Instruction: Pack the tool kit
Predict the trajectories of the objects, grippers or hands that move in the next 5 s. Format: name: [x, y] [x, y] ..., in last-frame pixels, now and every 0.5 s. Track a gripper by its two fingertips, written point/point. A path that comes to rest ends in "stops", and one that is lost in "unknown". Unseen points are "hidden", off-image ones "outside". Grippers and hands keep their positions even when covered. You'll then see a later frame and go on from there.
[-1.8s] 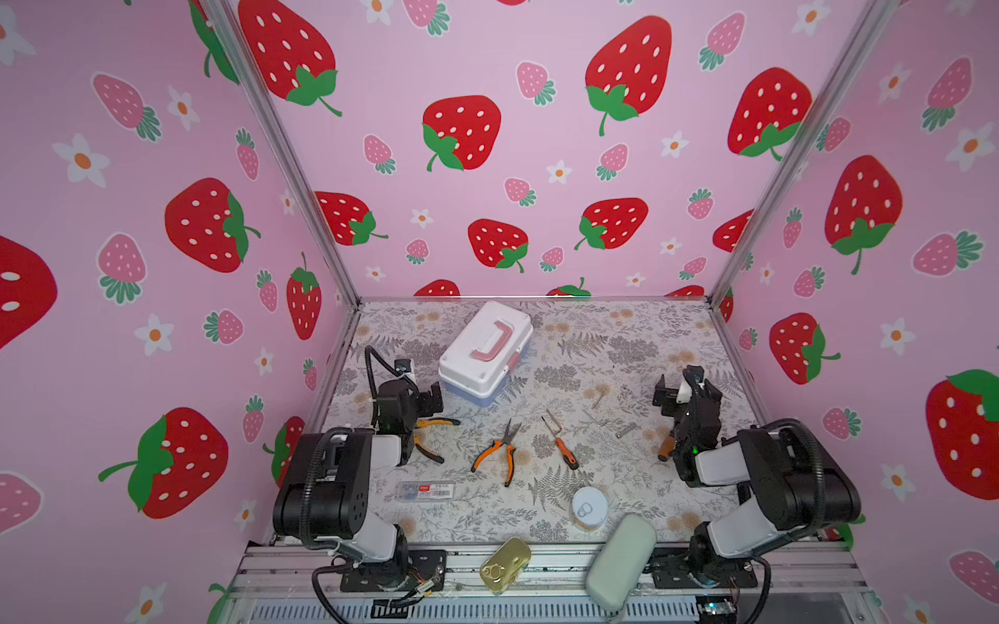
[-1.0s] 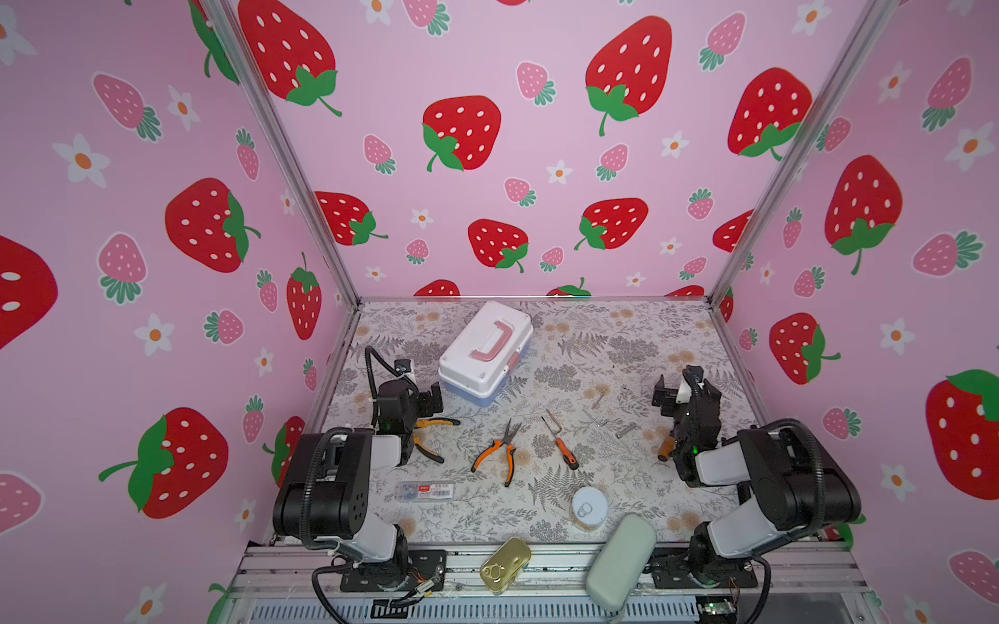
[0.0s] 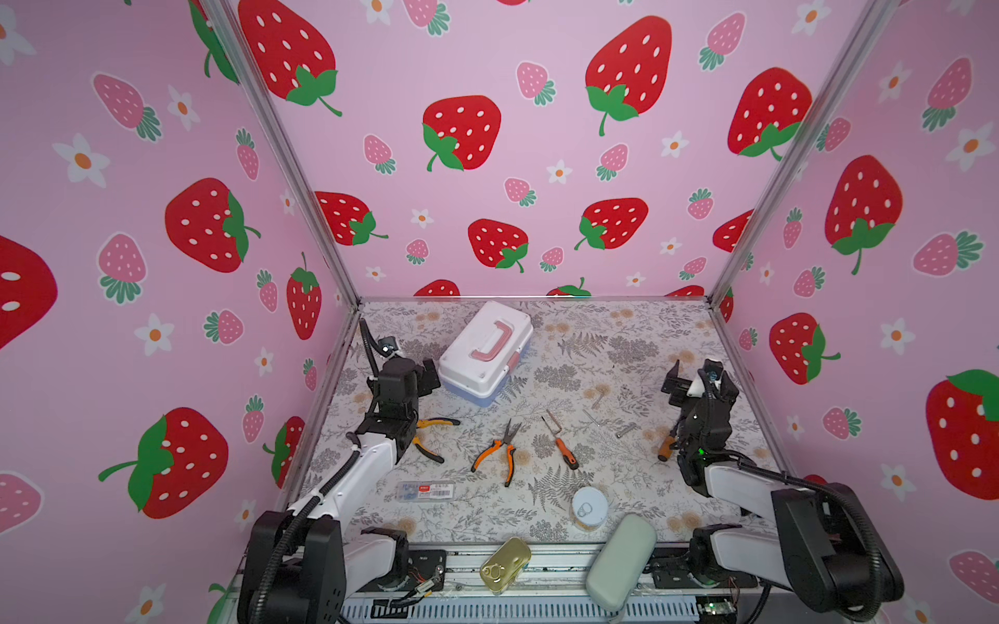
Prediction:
white and blue toolbox: [485, 354] [485, 354] [486, 354] [494, 355] [507, 356] [509, 357] [508, 357] [507, 355] [505, 353] [507, 353] [513, 355]
left gripper: [431, 360]/[381, 360] [425, 331]/[384, 328] [455, 335]/[429, 328] [489, 340]/[475, 328] [509, 345]/[500, 329] [511, 348]/[508, 329] stops
right gripper: [676, 362]/[724, 370] [638, 345]/[674, 342] [584, 346]/[607, 353] [540, 346]/[553, 362] [543, 346]/[556, 361] [545, 347]/[557, 361] [539, 351]/[551, 365] [535, 354]/[547, 368] [534, 351]/[546, 365] [536, 347]/[549, 363] [552, 340]/[562, 358]

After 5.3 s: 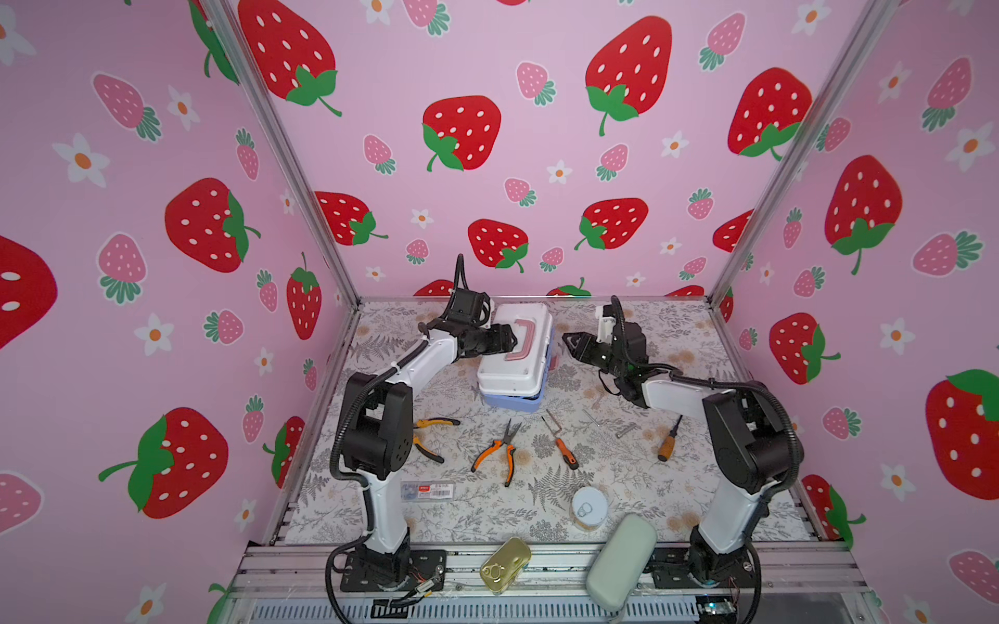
left gripper: [517, 343]/[509, 326] [515, 337]/[501, 321] [512, 335]/[496, 320] [512, 332]/[501, 315] [516, 339]/[508, 322] [520, 347]/[513, 329] [528, 358]/[523, 340] [530, 367]/[528, 348] [510, 356]/[507, 337] [493, 345]/[482, 329] [477, 345]/[462, 332]
right gripper: [562, 335]/[571, 354] [556, 348]/[565, 363] [545, 342]/[554, 359] [539, 343]/[548, 362] [543, 344]/[548, 363] [537, 339]/[543, 358] [527, 330]/[535, 348] [522, 330]/[533, 349] [544, 339]/[552, 355] [549, 360]/[559, 374] [549, 363]/[559, 377]

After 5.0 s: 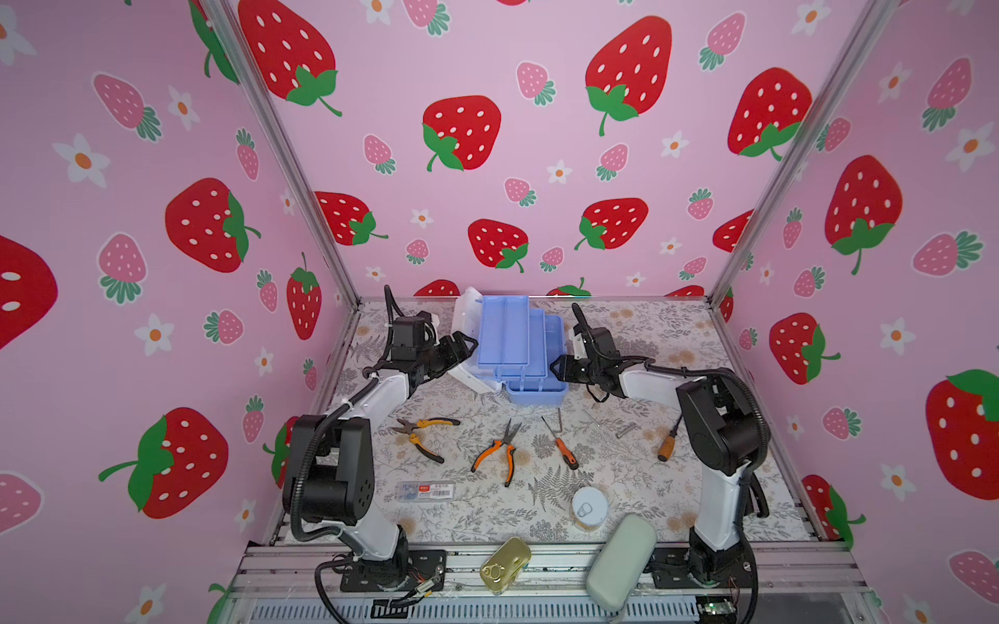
orange needle-nose pliers: [499, 452] [499, 452] [499, 452] [499, 452] [500, 452] [501, 452] [516, 449] [530, 436] [541, 400] [557, 371] [577, 355]
left gripper: [476, 345]/[460, 332] [473, 347]/[456, 335] [458, 360]/[440, 348] [445, 369]/[428, 357] [440, 372]/[423, 359] [440, 373]/[423, 360] [440, 374]/[424, 361] [453, 377]/[439, 363] [503, 385]/[493, 369] [523, 383]/[518, 368] [500, 369]/[495, 356]
right gripper: [549, 363]/[559, 378] [557, 356]/[566, 370] [557, 359]/[566, 373] [559, 374]/[566, 390] [531, 403]/[537, 422] [507, 446]/[515, 465] [521, 444]/[528, 460] [534, 434]/[541, 448] [548, 401]/[554, 412] [563, 374]/[569, 383] [579, 358]/[584, 366]

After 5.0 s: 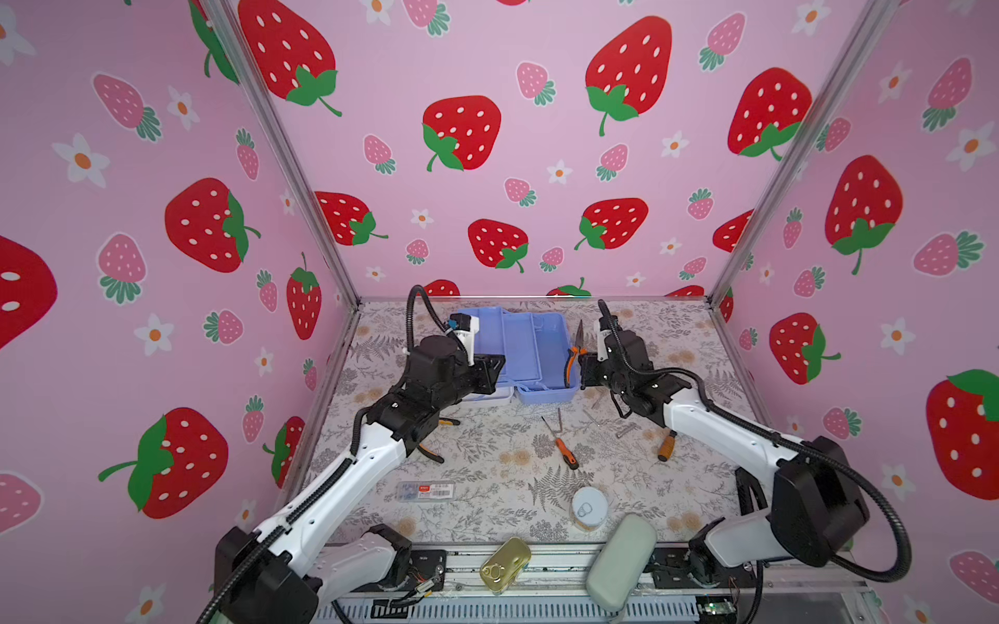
orange needle-nose pliers: [579, 356] [554, 353] [551, 357] stops
orange and black screwdriver: [562, 446] [562, 446] [562, 446] [562, 446] [562, 446] [562, 446] [561, 445] [547, 409] [531, 351] [514, 360] hidden
left gripper: [503, 368]/[498, 356] [460, 378]/[459, 360] [459, 376]/[454, 360] [462, 374]/[454, 360] [466, 372]/[454, 359] [470, 368]/[454, 357] [476, 369]/[459, 359] [480, 368]/[463, 357] [482, 368]/[464, 356] [476, 368]/[459, 357] [457, 388]/[442, 375]
right gripper: [581, 359]/[585, 367] [557, 354]/[562, 362] [542, 356]/[549, 368] [540, 353]/[548, 368] [557, 383]/[565, 401] [548, 440]/[564, 451] [554, 444]/[565, 452] [544, 413]/[552, 420] [530, 356]/[538, 364] [508, 353]/[518, 362] [511, 342]/[518, 358]

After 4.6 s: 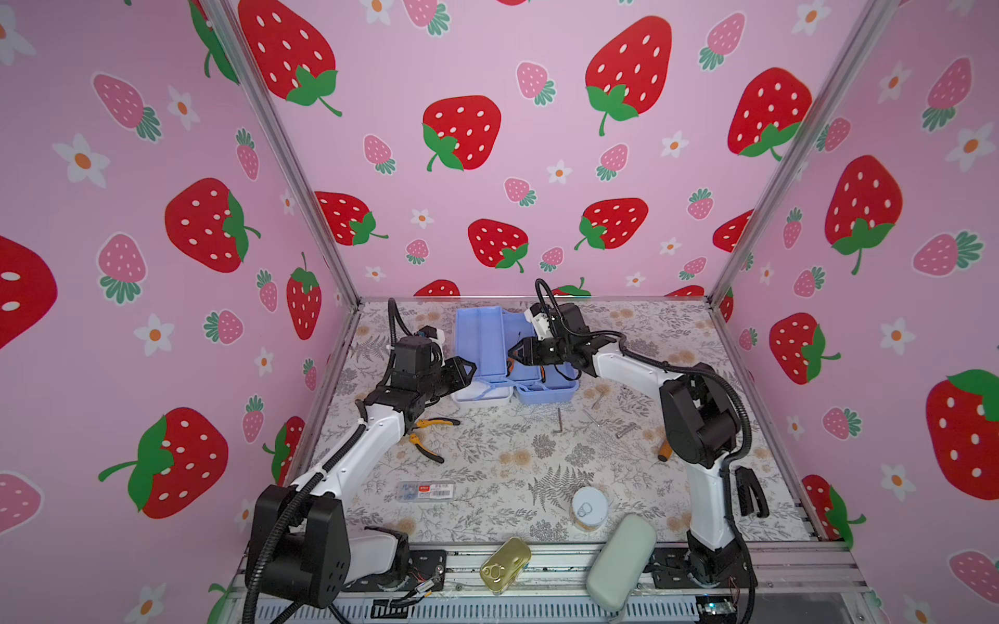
orange and black screwdriver: [514, 360] hidden hidden hidden [534, 370] [534, 370] [534, 370] [534, 370] [534, 370] hidden hidden
yellow and black pliers: [425, 434] [425, 434] [425, 434] [425, 434] [425, 434] [425, 432] [425, 431] [436, 424] [464, 407] stops
left gripper: [476, 368]/[459, 357] [455, 392]/[439, 378] [436, 416]/[421, 401] [428, 437]/[413, 423] [429, 444]/[414, 437] [432, 443]/[416, 448] [429, 441]/[420, 446] [436, 435]/[428, 437] [457, 416]/[450, 414] [468, 412]/[460, 410] [470, 412]/[462, 410]
right gripper: [507, 353]/[518, 363] [512, 340]/[518, 357] [512, 333]/[516, 354] [504, 337]/[508, 357] [505, 339]/[510, 359] [517, 336]/[524, 359] [521, 343]/[529, 365] [511, 349]/[525, 371] [483, 367]/[505, 383] [478, 392]/[500, 406] [481, 400]/[500, 413]

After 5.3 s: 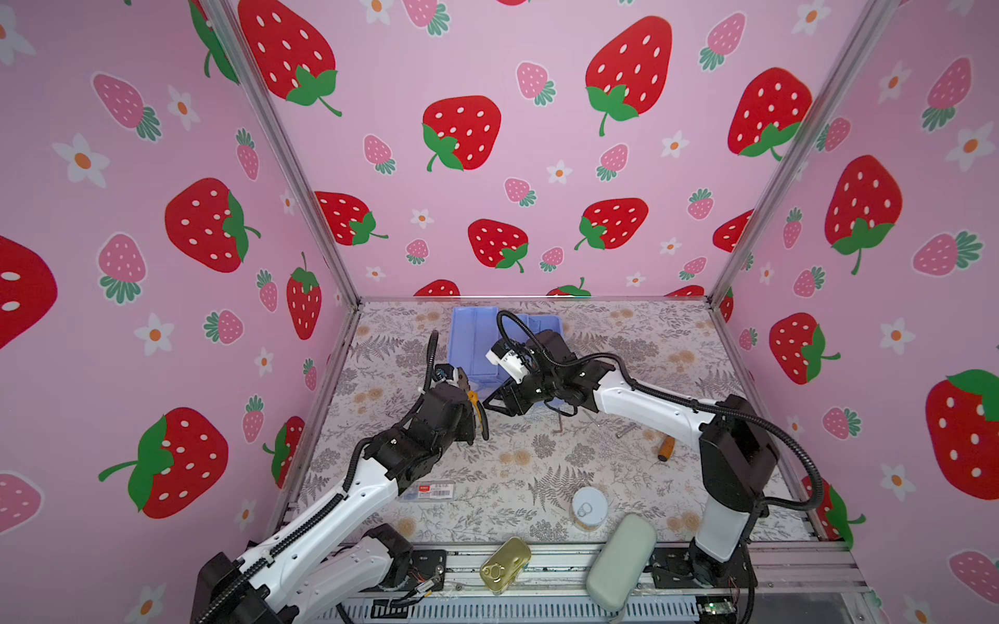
yellow and black pliers: [471, 406] [476, 407] [479, 406] [498, 393] [518, 380] [530, 371] [532, 363] [559, 357] [542, 365] stops
left gripper: [470, 412]/[462, 410] [475, 410]/[467, 407] [478, 410]/[465, 406] [476, 407]/[462, 400] [475, 403]/[459, 394] [474, 401]/[457, 390] [471, 401]/[453, 388] [470, 401]/[451, 388] [468, 402]/[450, 390] [468, 401]/[449, 388] [473, 393]/[456, 378]
right gripper: [484, 402]/[503, 415] [479, 407]/[493, 417] [481, 409]/[492, 417] [502, 394]/[511, 402] [523, 380]/[531, 388] [534, 369]/[542, 377] [535, 360]/[543, 368] [564, 356]/[570, 363] [540, 359]/[546, 367] [540, 352]/[548, 369] [556, 334]/[565, 357]

